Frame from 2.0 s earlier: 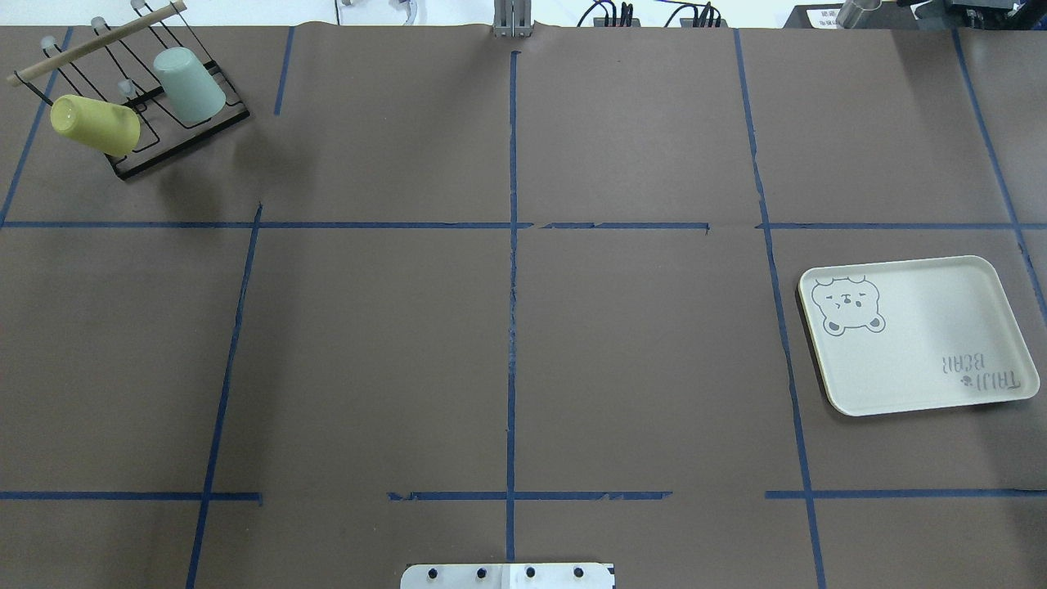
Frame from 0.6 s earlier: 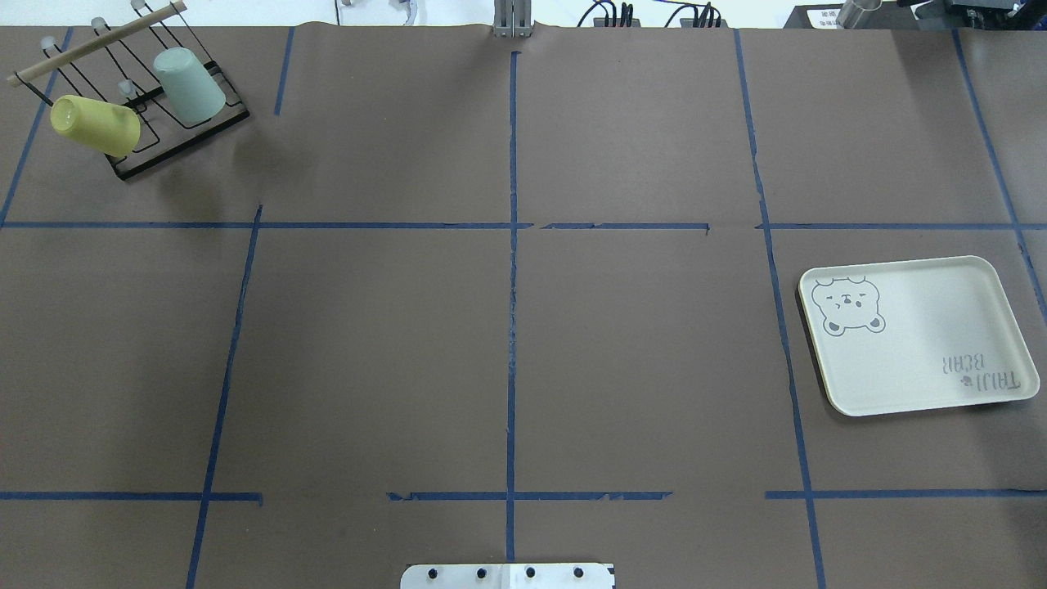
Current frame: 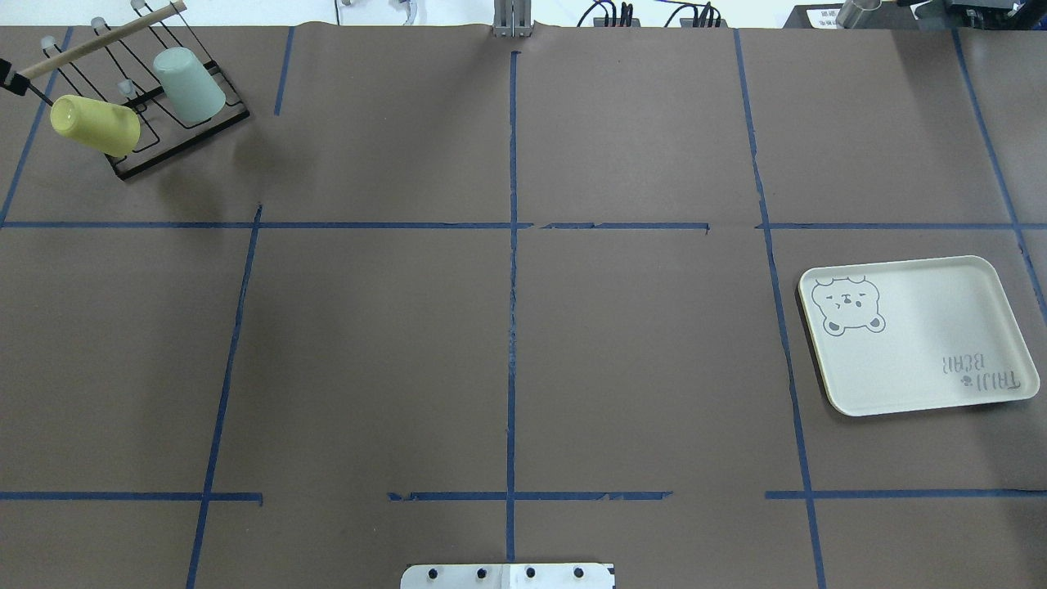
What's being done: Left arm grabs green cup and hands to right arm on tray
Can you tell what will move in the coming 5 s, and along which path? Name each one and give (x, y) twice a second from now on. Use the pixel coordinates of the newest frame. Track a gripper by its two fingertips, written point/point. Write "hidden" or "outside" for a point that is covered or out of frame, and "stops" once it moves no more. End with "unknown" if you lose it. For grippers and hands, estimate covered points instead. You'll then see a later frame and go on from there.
pale green cup: (190, 83) (190, 83) (190, 83) (190, 83) (190, 84) (192, 85) (193, 81) (192, 73) (191, 65) (213, 71) (298, 115)
robot's left gripper: outside/(27, 88) (64, 34)/(120, 56) (134, 50)/(185, 70) (157, 59)/(207, 78) (164, 69)/(213, 89) (168, 76)/(212, 93) (167, 67)/(202, 81) (139, 45)/(176, 60) (120, 31)/(164, 44) (189, 68)/(233, 65) (287, 123)/(323, 101)
robot's right gripper: outside outside outside outside outside outside outside outside outside outside (944, 251)/(990, 253)

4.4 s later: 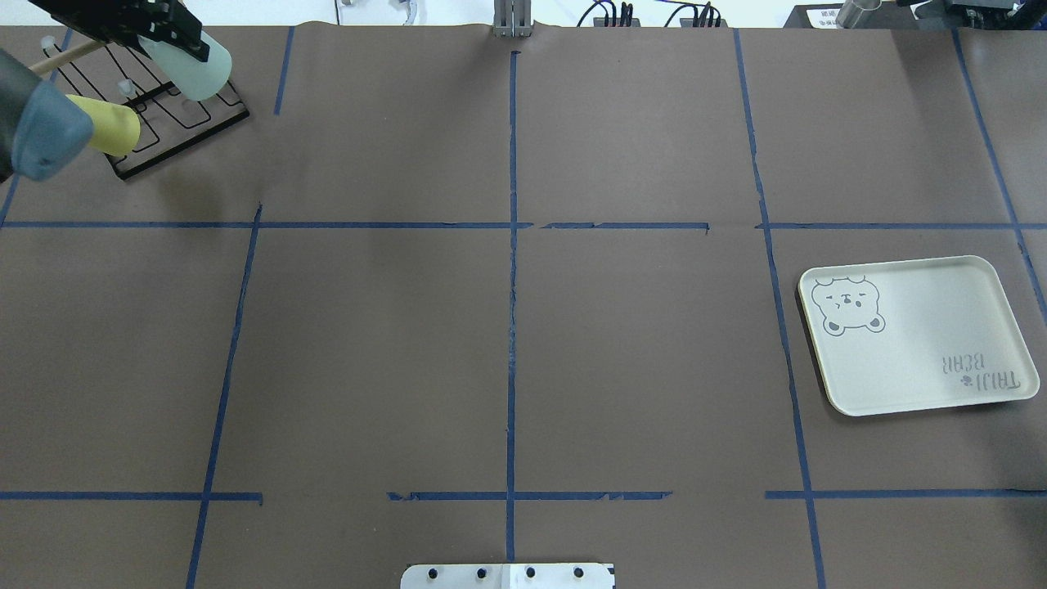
pale green cup: (190, 59) (275, 103) (359, 147) (433, 193) (458, 245) (473, 289) (479, 314) (489, 327) (489, 327) (490, 323) (492, 318)
robot's left gripper: (162, 54)/(207, 56) (262, 106)/(300, 87) (342, 165)/(375, 135) (424, 208)/(449, 171) (456, 257)/(471, 220) (467, 313)/(473, 282) (479, 338)/(484, 306) stops
robot's right gripper: outside (992, 264)/(1042, 260) (812, 229)/(853, 245) (683, 221)/(709, 260) (609, 257)/(616, 297) (563, 243)/(566, 291) (548, 248)/(554, 295) (528, 270)/(536, 316) (505, 268)/(516, 315) (495, 268)/(506, 309) (487, 286)/(490, 296)

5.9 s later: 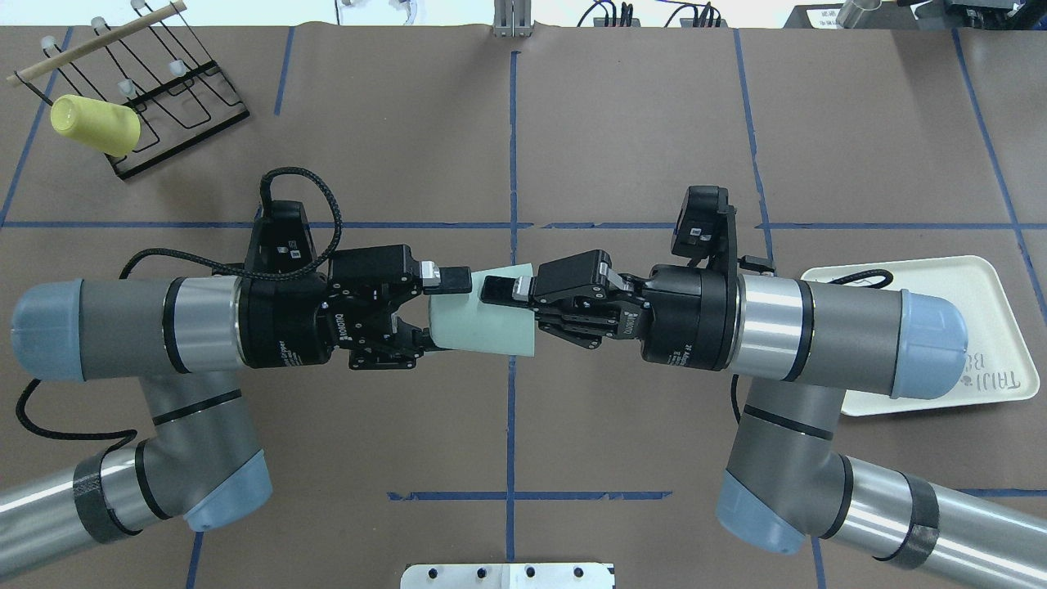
pale green cup: (484, 313) (487, 324) (492, 323) (523, 311) (622, 291) (778, 263) (912, 238) (941, 257) (948, 288) (923, 309) (923, 309)
robot's left gripper: (467, 332)/(471, 279) (444, 258)/(443, 197) (407, 217)/(425, 164) (338, 217)/(386, 184) (209, 233)/(283, 231) (30, 222)/(112, 245) outside outside outside stops
robot's right gripper: (482, 290)/(483, 292) (485, 303)/(486, 305) (484, 303)/(485, 305) (505, 287)/(507, 289) (595, 280)/(598, 281) (732, 251)/(735, 251) (877, 240)/(880, 240) (917, 269)/(919, 269) (918, 301)/(921, 300) (892, 312)/(903, 310) (879, 310)/(935, 301)

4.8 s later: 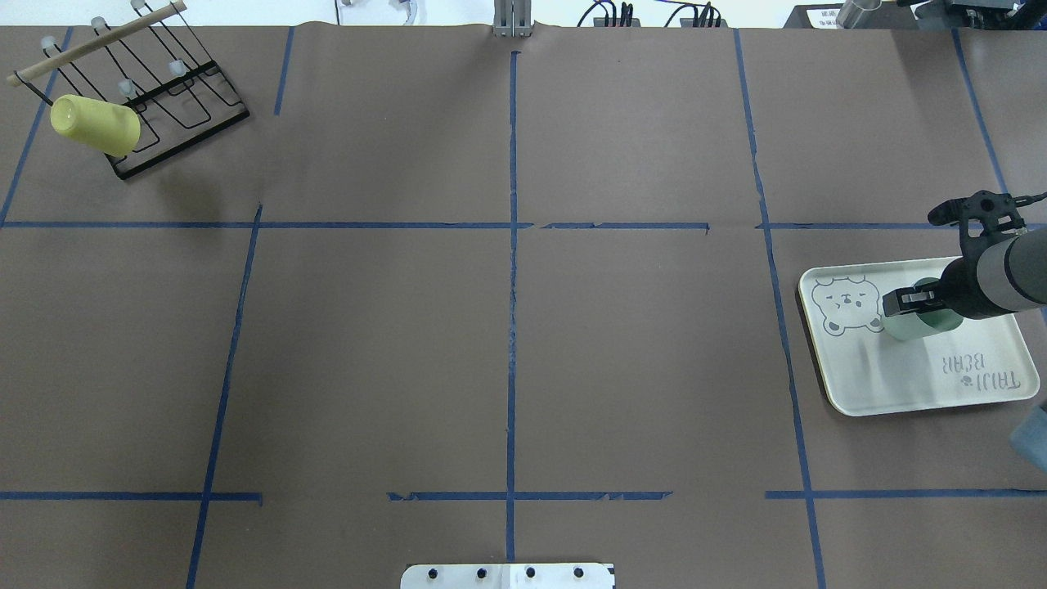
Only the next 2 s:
robot's right gripper: (881, 311)/(920, 306) (934, 293)/(992, 281) outside outside outside

